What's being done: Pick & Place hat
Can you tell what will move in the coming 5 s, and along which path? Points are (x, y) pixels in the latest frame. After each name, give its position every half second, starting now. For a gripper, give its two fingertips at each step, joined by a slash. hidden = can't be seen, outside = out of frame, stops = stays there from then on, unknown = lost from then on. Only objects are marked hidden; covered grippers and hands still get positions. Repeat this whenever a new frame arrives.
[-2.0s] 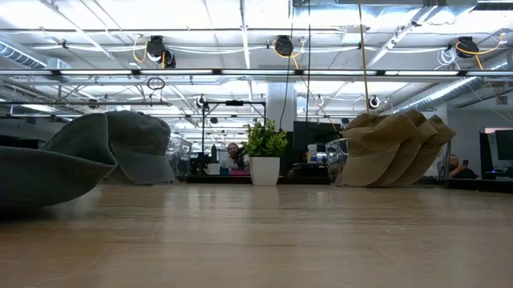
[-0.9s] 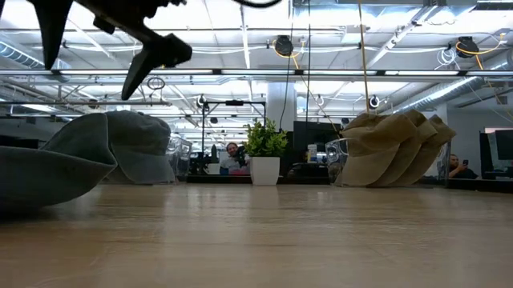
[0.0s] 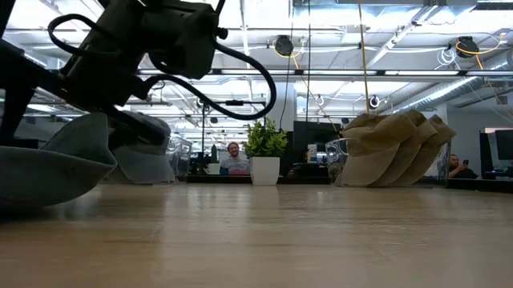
gray baseball cap: (46, 166) (56, 166) (65, 111) (73, 56) (79, 22) hidden hidden hidden hidden hidden hidden
robot's left gripper: (66, 180)/outside (42, 172)/(36, 170) (53, 140)/(51, 140) (87, 68)/(85, 68) outside outside outside outside outside outside outside

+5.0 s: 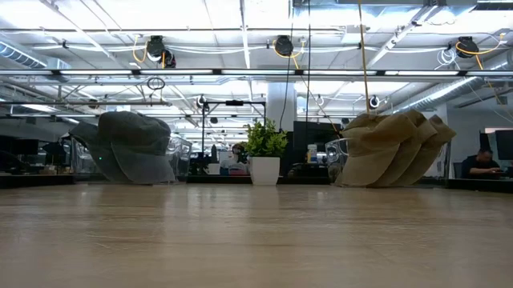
gray baseball cap: hidden hidden (261, 2) (246, 5) (242, 8) (237, 11) (219, 12) (174, 20) (162, 30) (160, 34) hidden
robot's left gripper: outside outside outside outside outside outside outside outside (178, 5)/(178, 5) outside outside

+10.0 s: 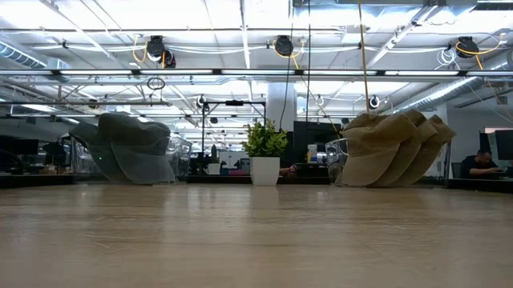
gray baseball cap: hidden hidden hidden hidden hidden (172, 57) (166, 73) (160, 89) (151, 102) (139, 112) (147, 129)
robot's left gripper: outside outside outside outside outside (187, 29)/(187, 29) (186, 55)/(186, 55) (161, 61)/(161, 61) (164, 59)/(164, 59) (154, 75)/(154, 75) (166, 95)/(166, 95)

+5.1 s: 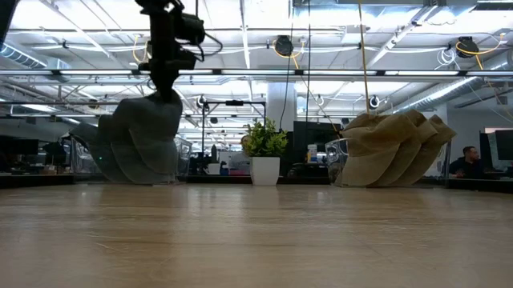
gray baseball cap: (149, 132) (157, 136) (160, 136) (162, 138) (160, 140) (154, 143) stops
robot's left gripper: (166, 100)/(166, 100) (159, 111)/(160, 112) (172, 78)/(183, 74) (194, 97)/(205, 91) (172, 119)/(172, 119) (135, 133)/(135, 133) (151, 85)/(152, 84) outside outside outside outside

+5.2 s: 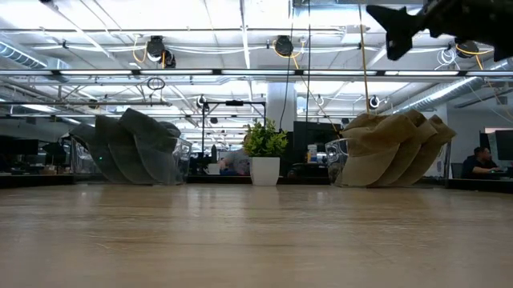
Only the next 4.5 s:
robot's left gripper: outside (113, 26)/outside (136, 71)/(129, 44) (140, 69)/(123, 35) (135, 66)/(115, 29) (128, 79)/(100, 38) (123, 78)/(92, 30) stops
robot's right gripper: outside outside/(368, 28) (389, 28)/(373, 52) (383, 47)/(373, 68) (373, 62)/(372, 79) (375, 106)/(381, 119) (373, 94)/(378, 108) (373, 94)/(378, 108) (383, 59)/(384, 79) (397, 33)/(395, 57)

